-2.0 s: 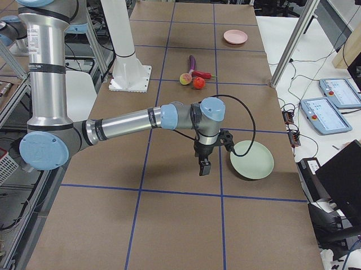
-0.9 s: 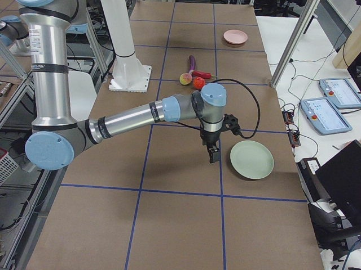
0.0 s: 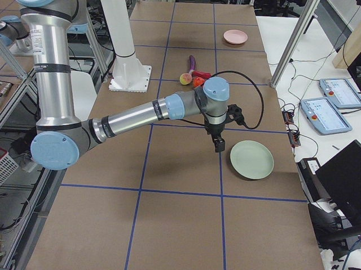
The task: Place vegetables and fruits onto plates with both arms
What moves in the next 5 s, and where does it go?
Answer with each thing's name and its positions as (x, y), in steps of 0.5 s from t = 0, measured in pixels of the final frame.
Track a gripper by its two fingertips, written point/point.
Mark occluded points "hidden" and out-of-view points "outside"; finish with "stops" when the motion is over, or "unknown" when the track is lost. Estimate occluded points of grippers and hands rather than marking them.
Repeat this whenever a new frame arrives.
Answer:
red tomato: (199, 83) (199, 83) (199, 83) (199, 83) (199, 83) (199, 83) (200, 82) (206, 85) (220, 99) (230, 114) (237, 131)
robot's right gripper: (210, 135)/(218, 151) (218, 111)/(225, 125) (216, 84)/(220, 96) (202, 77)/(205, 87) (201, 75)/(202, 84) (201, 78)/(202, 87) (199, 81)/(200, 88) (206, 80)/(208, 88) (221, 91)/(224, 99) (230, 114)/(235, 125) (238, 141)/(245, 154)

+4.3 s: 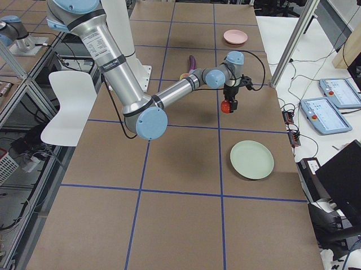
red tomato: (227, 106) (234, 123) (240, 139) (247, 156) stops
robot's left gripper: outside/(216, 0) outside/(216, 1) outside/(216, 1) outside/(216, 1) outside/(216, 1) outside/(218, 2) (224, 18)/(223, 23) (219, 44)/(220, 50) (212, 60)/(214, 67) (205, 69)/(205, 75) (204, 72)/(204, 77)
robot's right gripper: (226, 103)/(231, 112) (234, 127)/(240, 138) (239, 153)/(246, 166) (245, 152)/(251, 164) (246, 148)/(251, 160) (250, 138)/(256, 151) (251, 134)/(257, 148) (250, 134)/(256, 148) stops

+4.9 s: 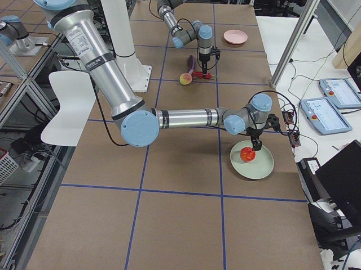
red chili pepper: (202, 75) (210, 68) (217, 61) (224, 54) (228, 45) (232, 35) (234, 29) (233, 33) stops
robot's left gripper: (204, 72)/(204, 77) (203, 73)/(203, 77) (208, 70)/(208, 73) (224, 55)/(224, 57) (235, 37)/(234, 40) (237, 27)/(236, 29) (235, 27)/(235, 29) stops
robot's right gripper: (248, 135)/(254, 149) (248, 136)/(254, 150) (247, 136)/(253, 150) (246, 132)/(252, 146) (243, 114)/(246, 127) (231, 91)/(231, 104) (215, 75)/(214, 86) (200, 70)/(198, 80) (186, 69)/(184, 78) (181, 72)/(180, 80) (184, 73)/(182, 82)

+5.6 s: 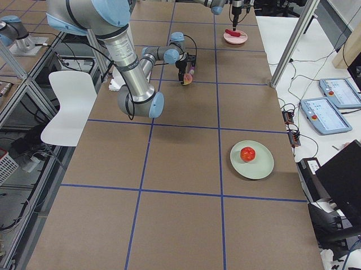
yellow-pink peach: (186, 79) (199, 78) (215, 82) (238, 100) (252, 120) (259, 142) (262, 154) (264, 158) stops
robot's left gripper: (235, 25)/(234, 31) (235, 25)/(234, 31) (236, 25)/(235, 31) (234, 30)/(235, 35) (231, 35)/(231, 39) (230, 35)/(230, 39) (222, 41)/(224, 45) (205, 56)/(205, 60) (197, 60)/(193, 64) (198, 54)/(190, 58) (195, 57)/(186, 60)
robot's right gripper: (184, 76)/(183, 84) (192, 75)/(190, 82) (213, 77)/(213, 84) (234, 93)/(237, 102) (251, 117)/(255, 128) (256, 141)/(261, 152) (258, 146)/(263, 159) (261, 144)/(267, 158) stops

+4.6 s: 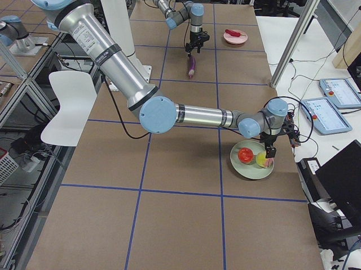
purple eggplant: (192, 66) (192, 66) (193, 66) (195, 65) (199, 61) (203, 56) (209, 51) (220, 44) (231, 37) (240, 31) (240, 33)
robot's left gripper: (198, 54)/(189, 58) (195, 58)/(185, 62) (195, 62)/(186, 66) (195, 63)/(186, 67) (192, 63)/(189, 65) (194, 60)/(191, 61) (209, 47)/(208, 50) (224, 39)/(224, 41) (235, 29)/(235, 31) (239, 27)/(239, 31) (240, 22)/(240, 28)
robot's right gripper: (262, 143)/(267, 157) (261, 144)/(267, 158) (261, 145)/(266, 159) (260, 145)/(266, 159) (260, 144)/(266, 158) (261, 143)/(266, 157) (260, 142)/(265, 156) (259, 141)/(264, 155) (258, 141)/(263, 155) (259, 138)/(263, 152) (260, 124)/(265, 138)

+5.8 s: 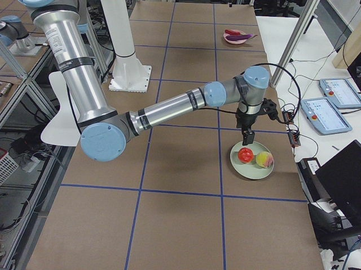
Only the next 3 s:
robot's left gripper: (232, 2)/(230, 7) outside outside outside outside stops
robot's right gripper: (239, 129)/(245, 145) (227, 140)/(232, 158) (213, 146)/(217, 163) (206, 148)/(210, 165) (200, 149)/(203, 167) (193, 157)/(196, 175) (192, 160)/(195, 178)

